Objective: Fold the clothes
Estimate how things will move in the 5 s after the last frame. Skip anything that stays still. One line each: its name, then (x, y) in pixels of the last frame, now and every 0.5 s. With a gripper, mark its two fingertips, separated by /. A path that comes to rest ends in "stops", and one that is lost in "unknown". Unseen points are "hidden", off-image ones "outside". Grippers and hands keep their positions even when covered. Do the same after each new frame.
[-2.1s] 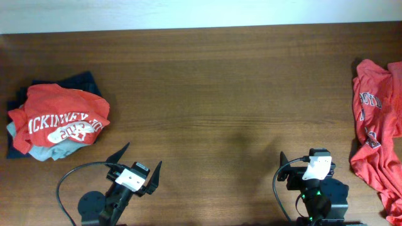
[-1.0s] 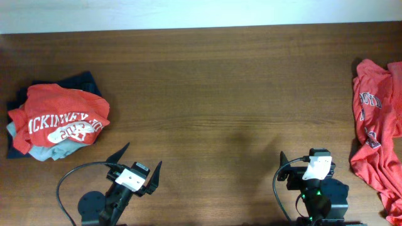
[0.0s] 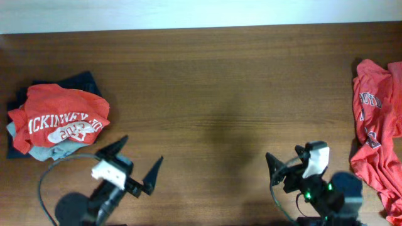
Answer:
red soccer T-shirt: (381, 131) (381, 131) (381, 130) (380, 129) (351, 126) (281, 126) (267, 125) (264, 125) (272, 127) (271, 130) (218, 128)
robot's left gripper: (125, 135)/(158, 152) (116, 110)/(147, 114) (127, 128)/(154, 125) (127, 131)/(154, 128) (126, 129)/(153, 126) (98, 100)/(133, 99) (95, 101)/(130, 100) (95, 102)/(130, 101) (95, 104)/(130, 103) (94, 103)/(129, 102) (100, 100)/(135, 100)
robot's right gripper: (268, 153)/(295, 147) (275, 116)/(304, 117) (359, 131)/(379, 159) (366, 132)/(381, 154) (324, 119)/(324, 119) (229, 135)/(229, 135) (262, 88)/(291, 94) (274, 89)/(285, 99) (301, 83)/(302, 84) (209, 83)/(214, 81) (250, 102)/(274, 103)

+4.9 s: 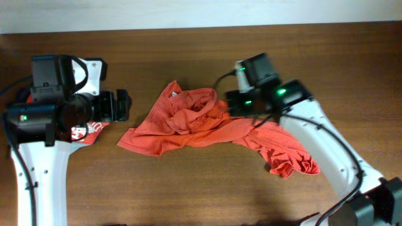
red soccer T-shirt: (217, 128) (222, 130) (222, 130) (169, 119) (151, 117) (152, 117) (187, 115) (185, 121) (181, 121) (180, 119) (180, 117)
robot's left gripper: (94, 102)/(129, 101) (149, 90)/(176, 96) (173, 94)/(179, 96) (115, 59)/(115, 59) (110, 63)/(110, 63) (111, 65)/(111, 65) (111, 64)/(111, 64) (104, 73)/(123, 73) (172, 128)/(184, 135) (174, 144)/(187, 151) (165, 139)/(165, 139)
robot's right gripper: (229, 104)/(252, 100) (282, 112)/(305, 122) (279, 123)/(301, 132) (279, 123)/(303, 132) (242, 119)/(262, 120) (223, 130)/(224, 131) (328, 111)/(330, 113) (305, 107)/(321, 117) (301, 109)/(318, 119) (300, 110)/(316, 121) (297, 117)/(313, 128)

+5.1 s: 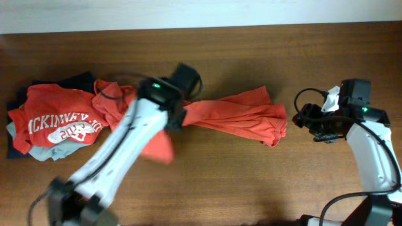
red soccer T-shirt: (180, 117) (183, 121) (185, 125) (189, 127) (195, 130) (195, 130) (195, 130) (194, 130) (187, 130) (178, 128) (171, 126)
robot's left gripper: (161, 119)/(161, 119) (134, 100)/(134, 100) (117, 107)/(117, 107) (123, 112)/(123, 112) (120, 115)/(120, 115) (119, 114)/(119, 114) (119, 113)/(119, 113) (119, 109)/(120, 109) (106, 114)/(106, 114) (102, 94)/(102, 94) (35, 91)/(35, 91)
robot's right gripper: (293, 118)/(309, 128) (264, 108)/(280, 110) (256, 112)/(271, 116) (273, 143)/(276, 144) (270, 132)/(288, 138) (252, 115)/(266, 118) (280, 114)/(285, 116) (229, 116)/(247, 121) (222, 118)/(222, 118) (285, 95)/(285, 95) (342, 96)/(342, 96)

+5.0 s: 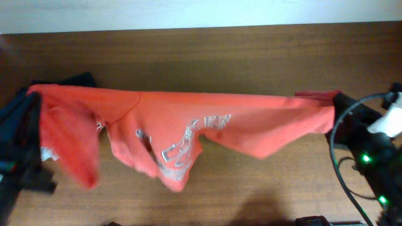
red soccer T-shirt: (170, 126) (194, 133) (231, 124) (233, 123) (232, 122) (232, 122) (232, 122) (232, 122) (232, 122) (227, 117) (217, 105)
robot's left gripper: (40, 89)/(40, 89) (69, 65)/(69, 65) (151, 19)/(167, 25) (102, 31)/(143, 42) (72, 61)/(114, 57) (75, 61)/(117, 56) (75, 58)/(117, 53) (119, 76)/(135, 75) (159, 106)/(159, 106) (158, 86)/(158, 86) (124, 62)/(143, 60)
robot's right gripper: (338, 95)/(338, 96) (338, 105)/(338, 105) (284, 63)/(306, 71) (323, 93)/(349, 109) (322, 131)/(345, 147) (309, 144)/(323, 158) (339, 139)/(344, 144) (316, 117)/(327, 127) (313, 114)/(324, 124) stops

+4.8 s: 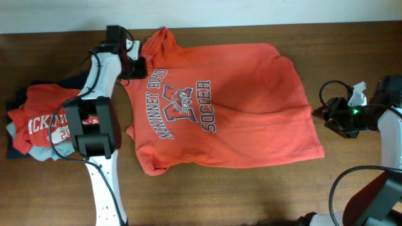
red soccer T-shirt: (217, 105) (217, 105) (226, 108) (234, 112) (234, 112) (234, 112) (226, 110) stops
robot's left gripper: (139, 74)/(147, 73) (108, 44)/(131, 42) (46, 60)/(86, 57) (95, 130)/(125, 124) (146, 180)/(166, 171) (170, 172)/(175, 170) (132, 148)/(137, 146) (142, 155)/(150, 154) (166, 161)/(178, 167) (171, 169)/(171, 169) (170, 146)/(170, 146)
robot's right gripper: (313, 113)/(325, 124) (307, 124)/(311, 127) (293, 145)/(294, 145) (318, 145)/(321, 149) (317, 126)/(327, 138) (323, 117)/(333, 130) (322, 119)/(332, 132) stops

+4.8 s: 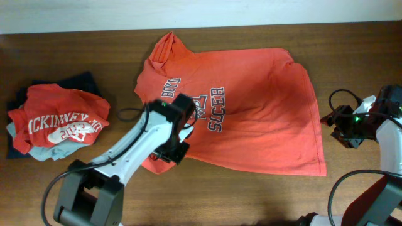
robot's left gripper: (169, 159)/(169, 159) (174, 133)/(178, 135) (178, 154)/(197, 168) (178, 163)/(188, 171) (186, 168)/(195, 177) (181, 169)/(181, 169) (190, 162)/(201, 173) (187, 168)/(199, 180) (177, 181)/(177, 181) (160, 172)/(160, 172) (133, 168)/(140, 169)

